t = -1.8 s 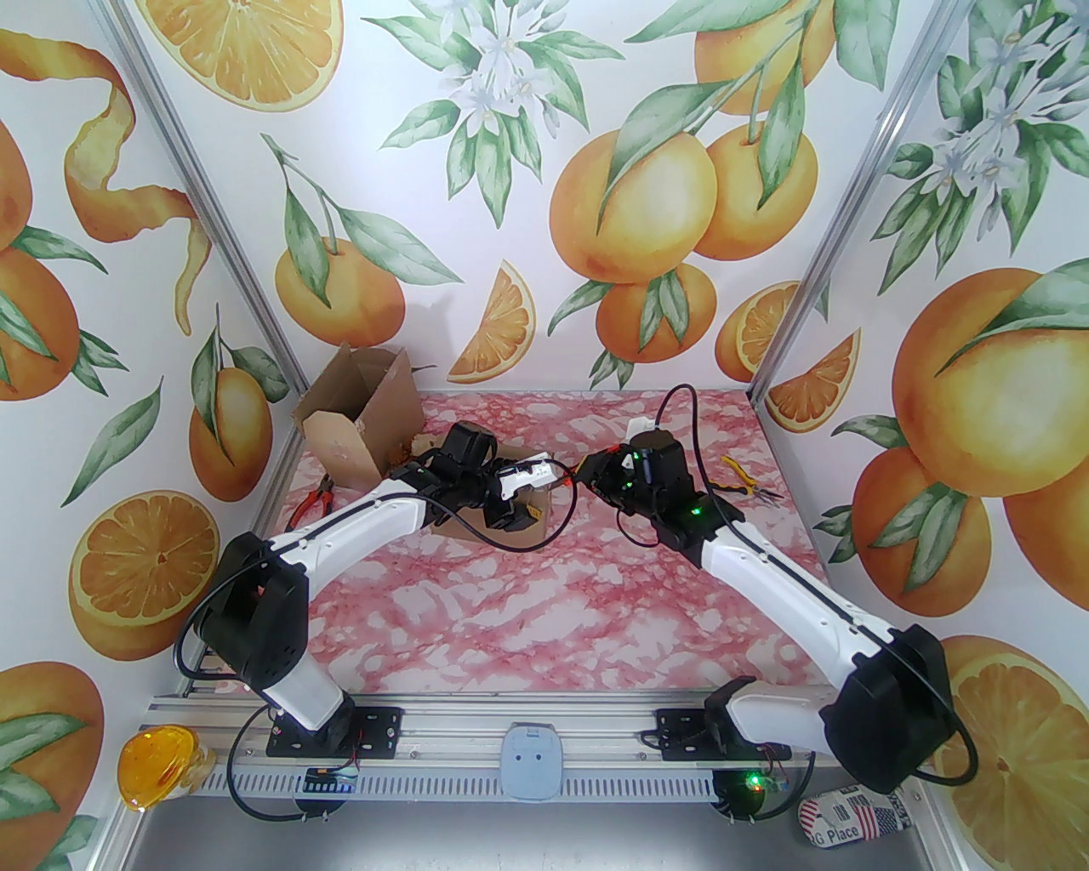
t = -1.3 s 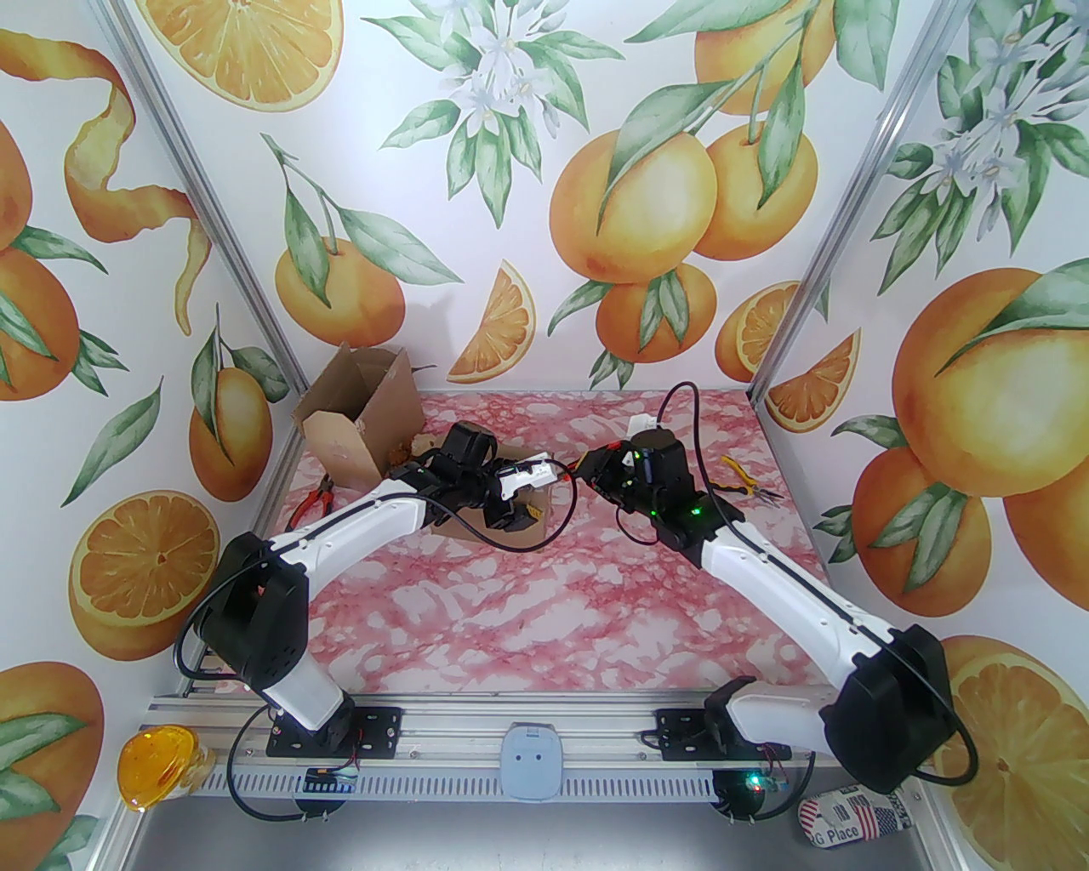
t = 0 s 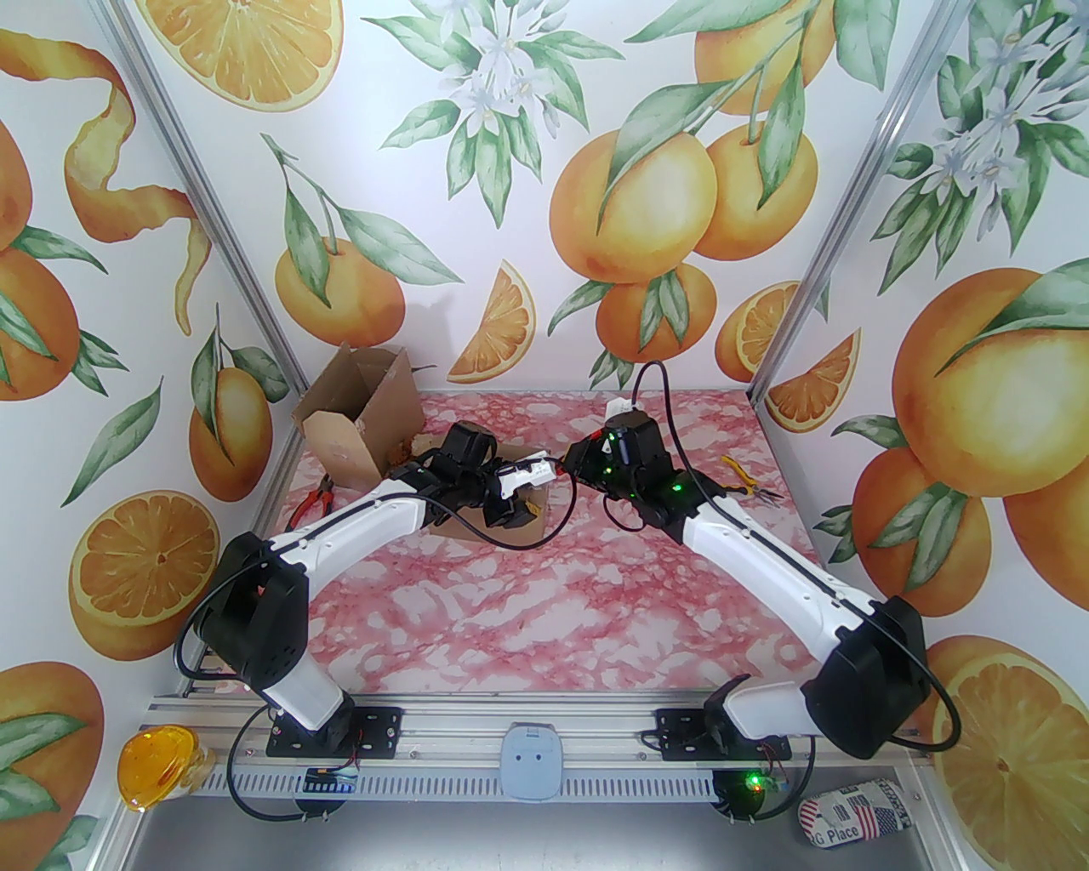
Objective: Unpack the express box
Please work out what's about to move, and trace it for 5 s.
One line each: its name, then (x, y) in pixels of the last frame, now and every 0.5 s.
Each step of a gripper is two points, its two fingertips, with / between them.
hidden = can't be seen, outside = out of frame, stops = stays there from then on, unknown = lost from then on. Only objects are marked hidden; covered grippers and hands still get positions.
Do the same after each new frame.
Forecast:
red and black utility knife: (575, 454) (575, 455) (577, 457) (592, 465) (614, 493) (591, 501) (588, 501) (589, 502) stops
left gripper: (538, 510)/(531, 517) (539, 507)/(533, 514) (542, 505)/(535, 512) (547, 504)/(540, 511) (558, 487)/(550, 496) (507, 475)/(496, 484) (497, 471)/(484, 479) (505, 449)/(493, 460) (508, 440)/(501, 455) (499, 452)/(493, 470) (488, 474)/(480, 493)
right gripper: (567, 454)/(570, 464) (567, 455)/(570, 465) (569, 457)/(572, 468) (583, 464)/(587, 475) (607, 486)/(612, 497) (595, 475)/(605, 491) (557, 495)/(561, 516) (521, 480)/(518, 500) (513, 452)/(509, 470) (505, 442)/(502, 459) (500, 447)/(497, 465)

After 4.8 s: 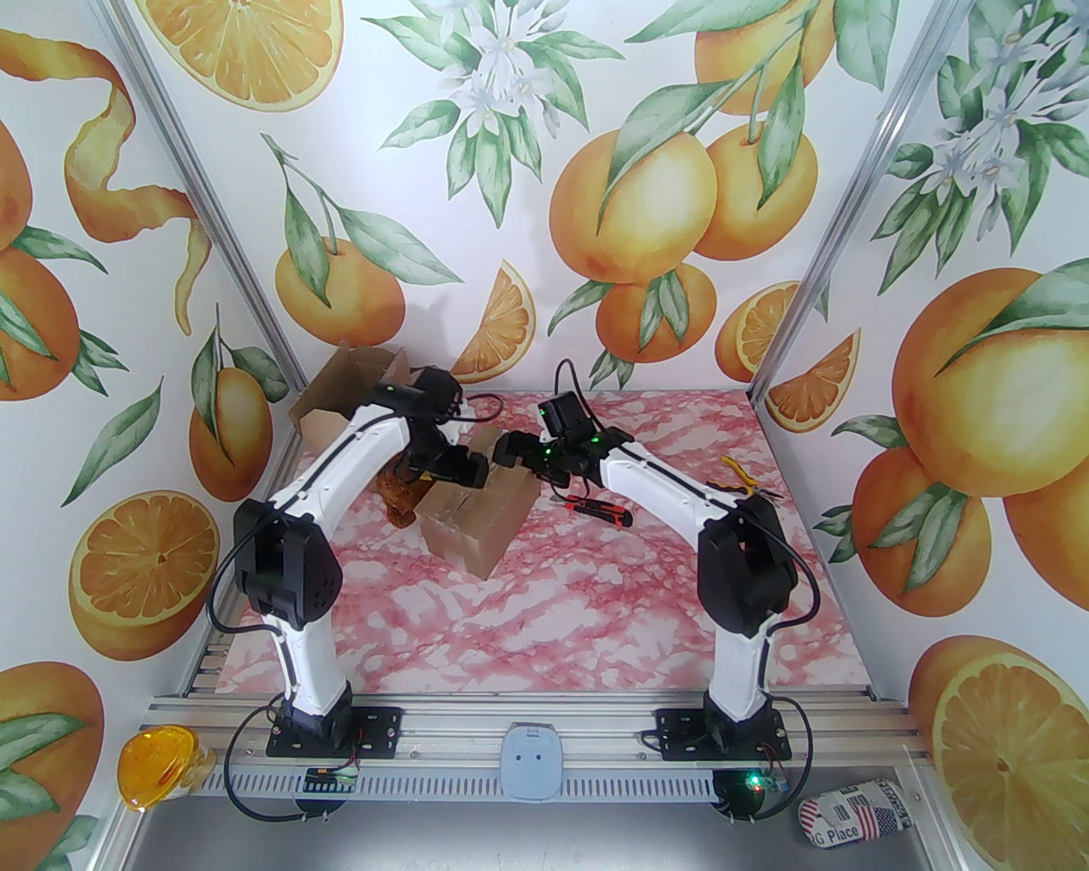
taped cardboard express box: (480, 500) (476, 506) (461, 500) (458, 495) (468, 481) (485, 461) (497, 457) (507, 463) (509, 458) (519, 454) (536, 464)
plush doll with striped shirt: hidden hidden hidden (456, 478) hidden hidden hidden (502, 459) (509, 454) (519, 452) (533, 461)
left gripper: (488, 466)/(482, 487) (488, 486)/(479, 502) (454, 480)/(443, 493) (428, 452)/(420, 470) (428, 436)/(424, 456) (443, 432)/(441, 451) (451, 435)/(449, 453) (453, 443)/(452, 460) (465, 444)/(463, 462) (483, 437)/(481, 458) (498, 441)/(497, 461)
right gripper: (499, 444)/(495, 461) (503, 453)/(501, 472) (489, 446)/(488, 468) (488, 442)/(488, 464) (483, 447)/(486, 468) (472, 458)/(481, 478) (496, 459)/(503, 478) (543, 452)/(543, 472) (538, 432)/(539, 453) (502, 429)/(509, 447) (514, 449)/(531, 463)

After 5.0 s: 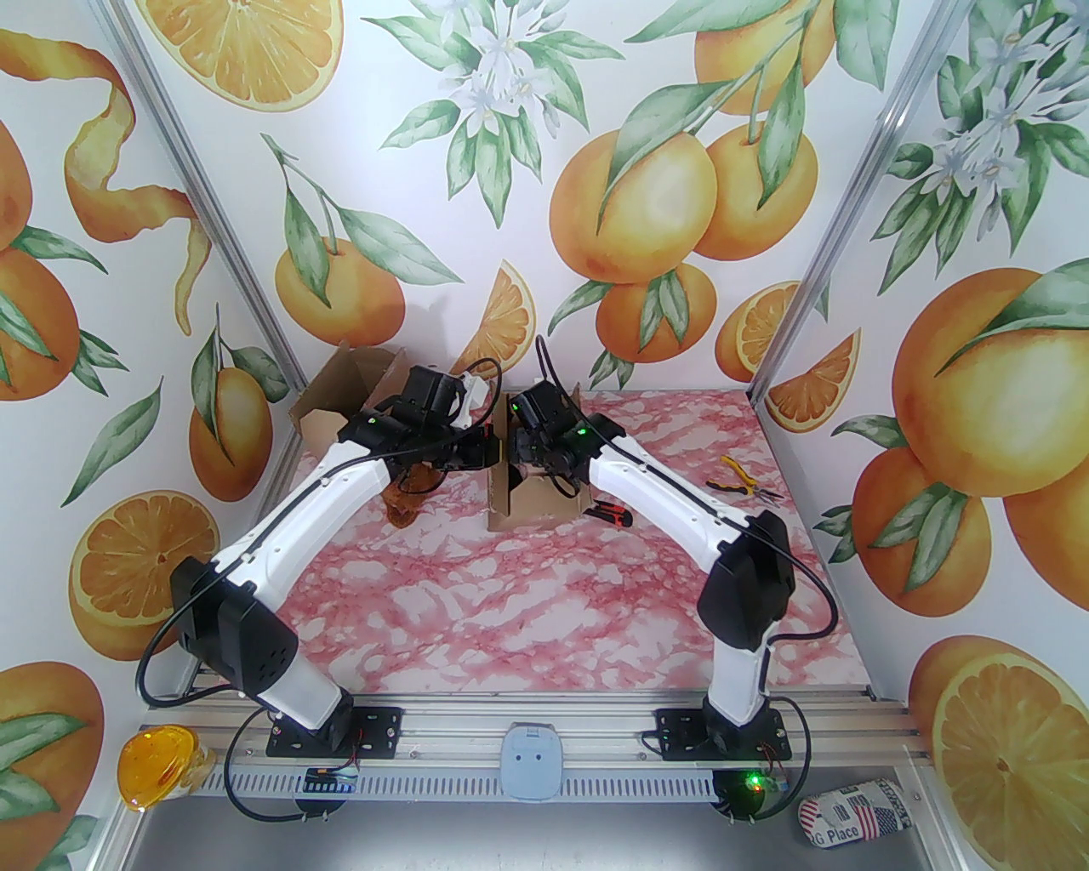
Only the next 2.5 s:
taped cardboard express box: (536, 464) (544, 473) (530, 471) (520, 468) (516, 467) (499, 474)
plush doll with striped shirt: (533, 461) (539, 470) (546, 444) (575, 441) (595, 480) (589, 469)
left gripper: (499, 441)/(497, 461) (502, 441)/(500, 459) (487, 438)/(484, 456) (477, 429)/(476, 448) (463, 441)/(470, 458) (402, 494)/(429, 499)
right gripper: (514, 449)/(531, 463) (524, 463)/(546, 471) (540, 439)/(555, 452) (577, 422)/(580, 444) (603, 458)/(618, 473) (639, 481)/(692, 491)

